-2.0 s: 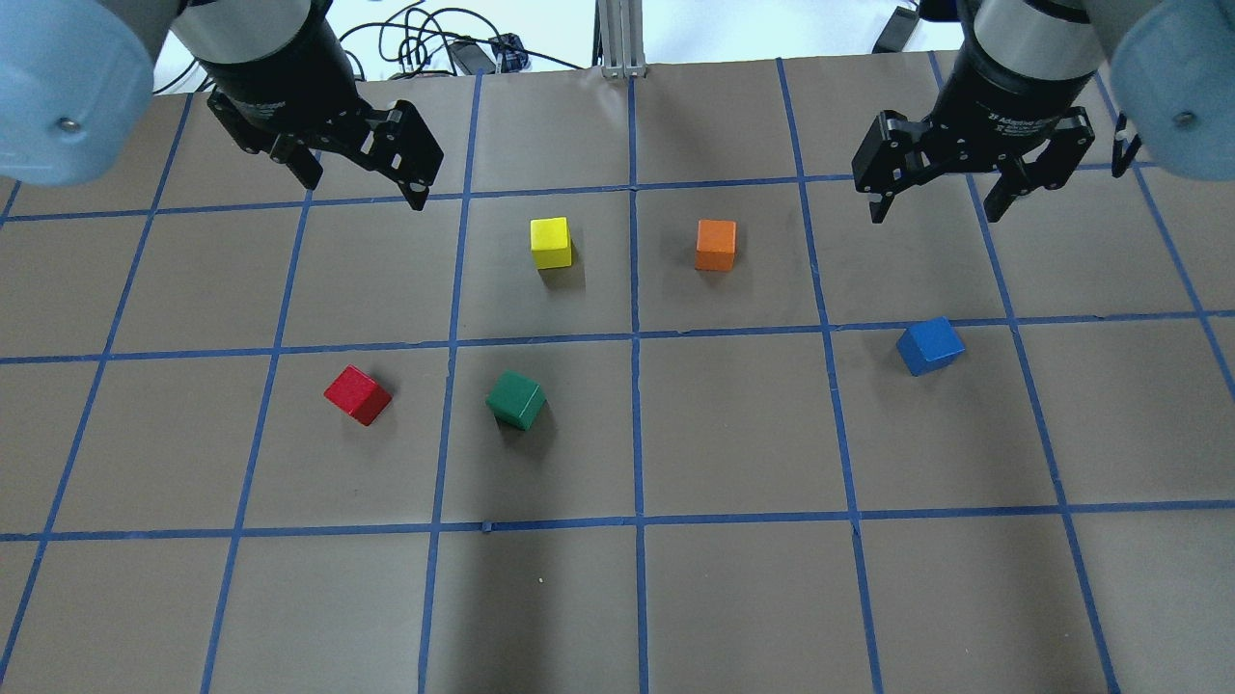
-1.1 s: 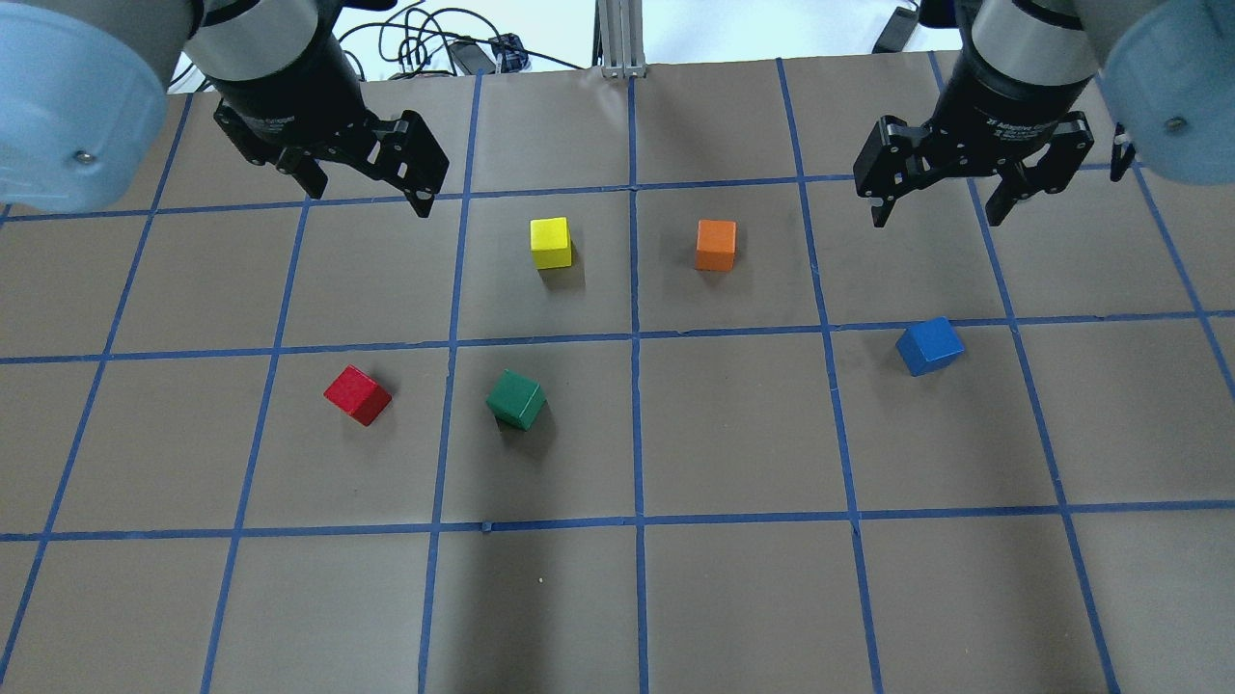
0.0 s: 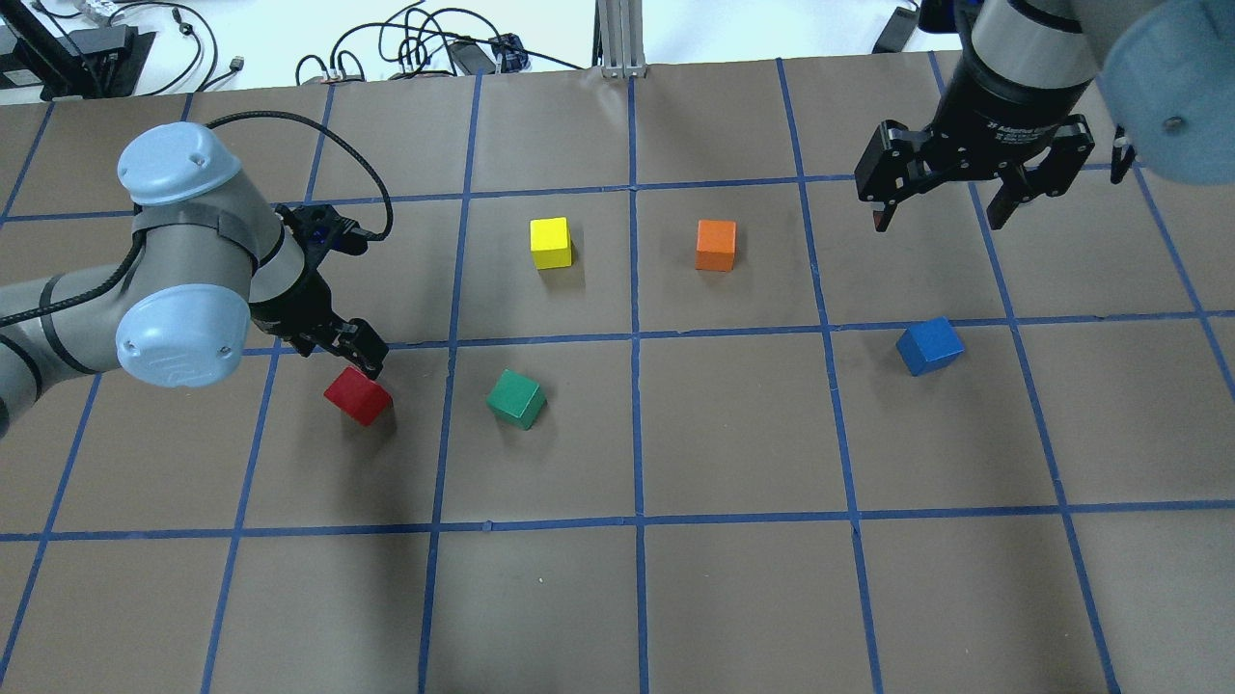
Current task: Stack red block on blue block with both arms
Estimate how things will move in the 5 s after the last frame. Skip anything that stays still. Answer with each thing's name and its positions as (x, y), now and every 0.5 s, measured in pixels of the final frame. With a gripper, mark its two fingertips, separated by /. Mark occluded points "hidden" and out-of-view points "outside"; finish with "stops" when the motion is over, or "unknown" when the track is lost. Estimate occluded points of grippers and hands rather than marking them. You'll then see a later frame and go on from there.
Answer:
red block: (357, 395) (357, 395) (356, 383) (403, 346) (514, 317) (583, 305) (596, 315) (610, 324) stops
robot's left gripper: (312, 353)/(373, 374) (328, 378)/(385, 400) (343, 386)/(384, 402) (372, 325)/(408, 337) (505, 285)/(546, 289) (579, 319)/(618, 320) (572, 307)/(631, 306) (482, 249)/(556, 255) (342, 206)/(430, 218) (255, 206)/(352, 213) (253, 208)/(351, 214)
robot's right gripper: (882, 223)/(987, 222) (881, 231)/(985, 229) (881, 230)/(984, 228) (879, 231)/(982, 230) (877, 242)/(979, 241) (877, 245)/(979, 245) (879, 245)/(981, 244) (877, 232)/(978, 232) (857, 227)/(952, 228) (761, 215)/(844, 211) (650, 241)/(726, 236)

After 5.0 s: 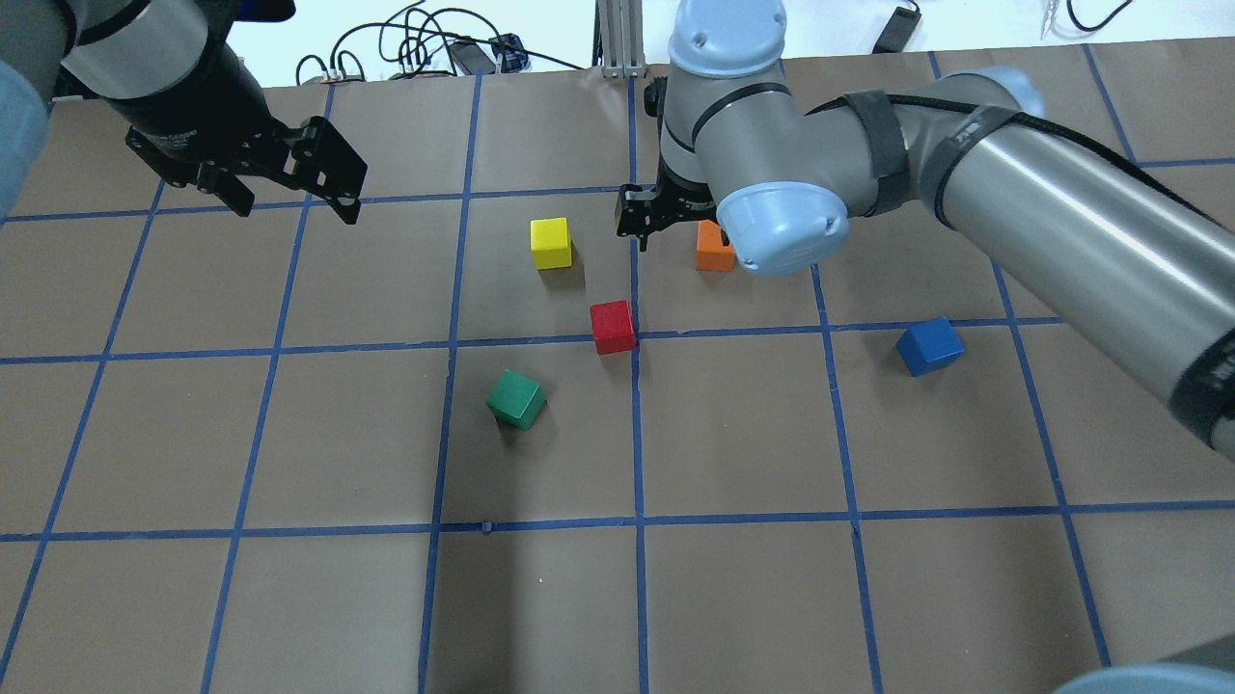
red block: (612, 326) (612, 326) (612, 326) (612, 325) (613, 324) (615, 319) (627, 281) (750, 264) (874, 246) (952, 275) (960, 306)
robot's right gripper: (650, 241)/(726, 236) (605, 276)/(676, 273) (590, 299)/(659, 297) (584, 313)/(652, 312) (587, 319)/(650, 319) (596, 318)/(635, 318) (610, 276)/(652, 279) (726, 222)/(775, 224) (860, 221)/(909, 219) (937, 274)/(984, 267) (939, 307)/(983, 298)

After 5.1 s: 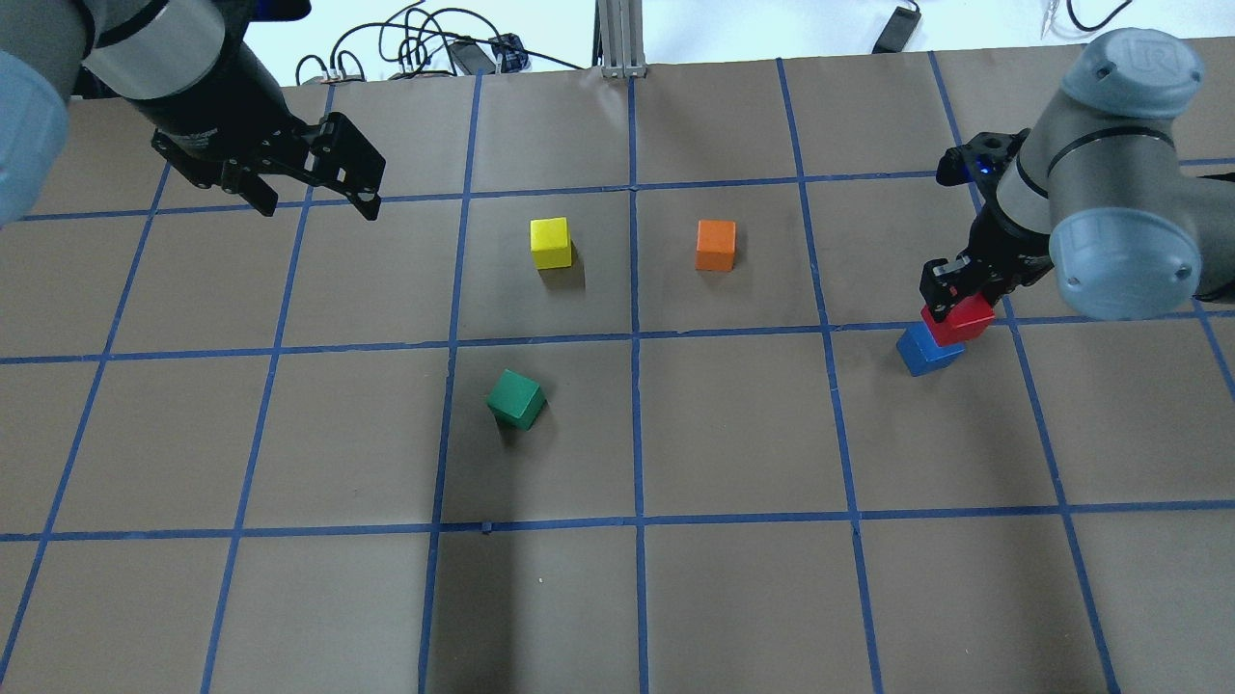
robot's right gripper: (939, 312)/(982, 302) (941, 321)/(983, 311) (930, 321)/(971, 312) (929, 315)/(969, 306) (928, 319)/(968, 309) (929, 320)/(969, 310) (929, 322)/(970, 312) (926, 317)/(990, 301) (944, 273)/(1020, 259) (924, 209)/(1013, 201) (872, 210)/(970, 209)

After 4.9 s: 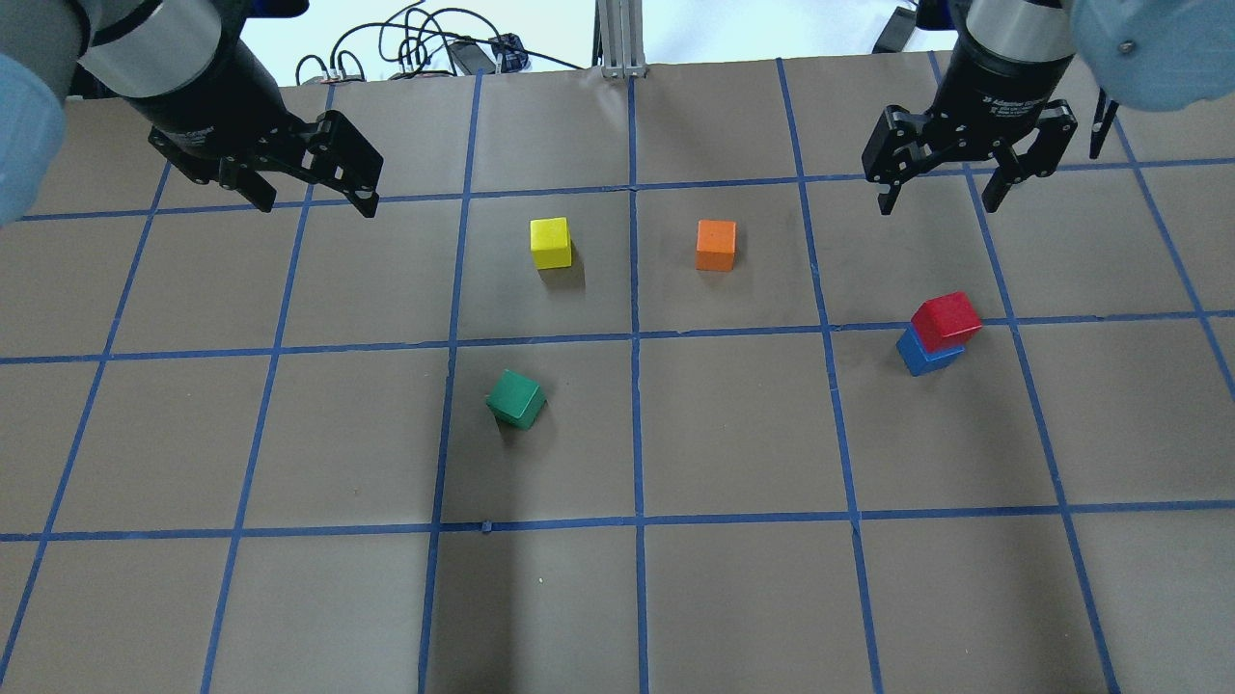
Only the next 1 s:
robot's right gripper: (888, 208)/(984, 206) (839, 220)/(938, 220) (841, 223)/(941, 223)

